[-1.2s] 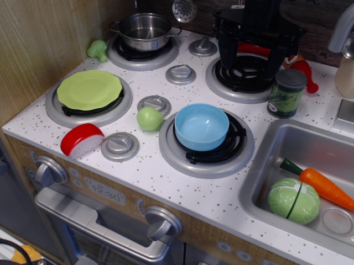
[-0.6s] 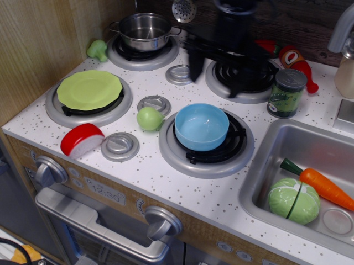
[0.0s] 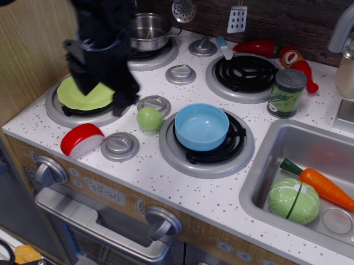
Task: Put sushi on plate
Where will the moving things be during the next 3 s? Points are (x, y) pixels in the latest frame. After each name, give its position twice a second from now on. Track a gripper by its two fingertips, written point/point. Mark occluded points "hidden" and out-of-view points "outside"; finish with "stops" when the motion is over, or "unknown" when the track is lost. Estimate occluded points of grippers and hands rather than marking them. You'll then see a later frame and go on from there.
red and white sushi piece: (82, 141) (83, 141) (83, 142) (83, 136) (83, 113) (83, 79) (84, 82)
black robot gripper: (86, 94)/(118, 115) (63, 115)/(90, 136) (66, 137)/(90, 156) (71, 137)/(88, 155) (75, 115)/(86, 130) (75, 82)/(84, 96) (77, 86)/(86, 99)

